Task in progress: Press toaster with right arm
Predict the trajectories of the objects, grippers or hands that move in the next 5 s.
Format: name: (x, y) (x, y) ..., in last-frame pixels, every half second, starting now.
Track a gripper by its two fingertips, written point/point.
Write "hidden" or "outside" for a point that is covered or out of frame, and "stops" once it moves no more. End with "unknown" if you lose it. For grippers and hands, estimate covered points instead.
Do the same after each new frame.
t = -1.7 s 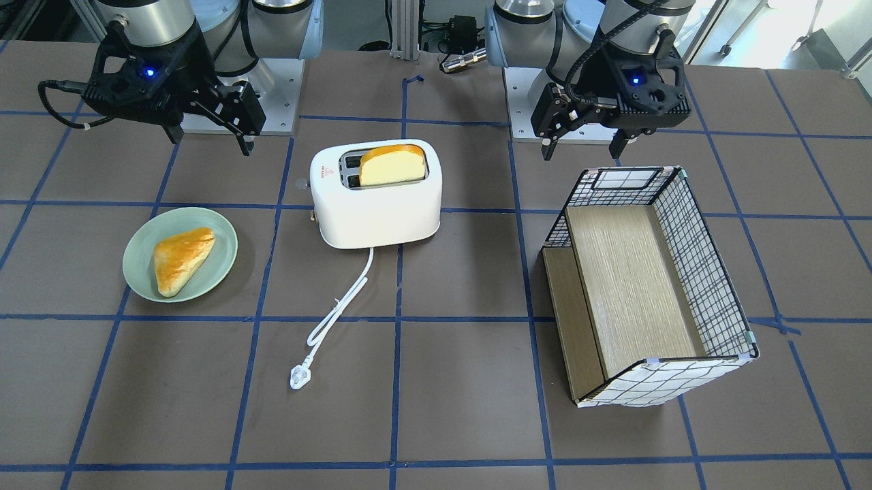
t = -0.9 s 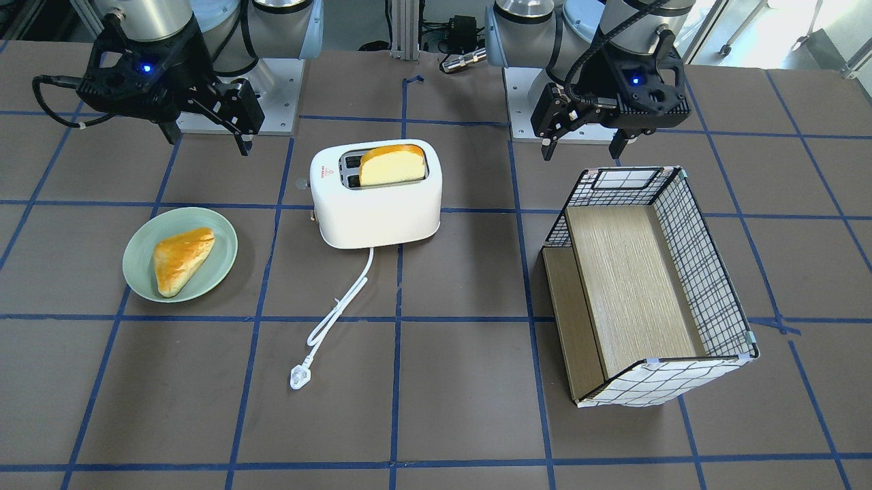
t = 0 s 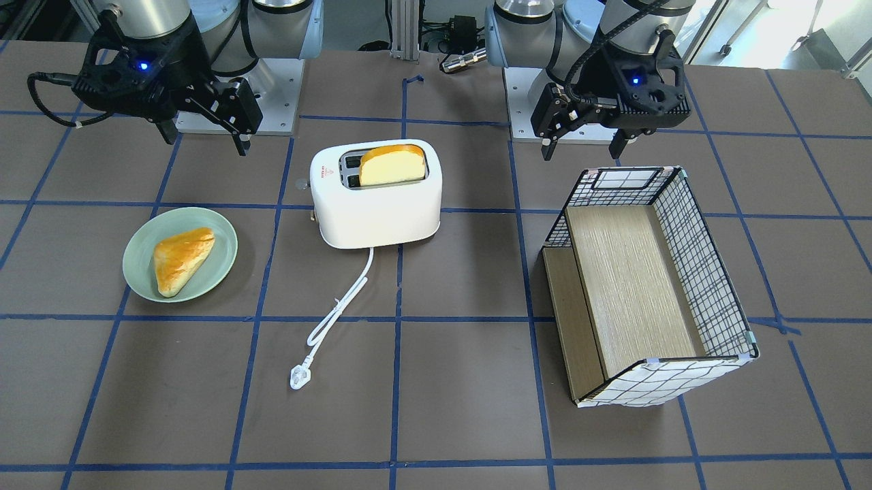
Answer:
robot's right gripper: (244, 151)/(178, 141) (244, 150)/(179, 140) (244, 148)/(179, 136) (238, 150)/(173, 138) (204, 159)/(162, 151) (179, 163)/(179, 163) (205, 172)/(205, 172) (243, 178)/(243, 178) (282, 177)/(281, 177) (296, 181)/(296, 181) (301, 180)/(301, 180)

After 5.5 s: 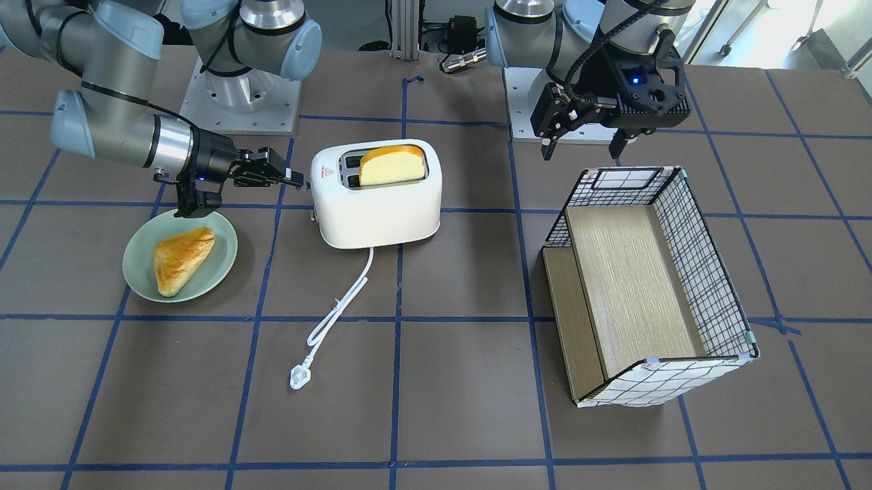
robot's right gripper: (302, 180)/(302, 180) (301, 187)/(301, 187) (301, 194)/(301, 194) (302, 198)/(302, 198) (292, 201)/(292, 201) (259, 193)/(259, 193) (210, 188)/(199, 187) (159, 170)/(108, 161) (176, 156)/(116, 143) (220, 155)/(158, 141) (246, 151)/(184, 137)

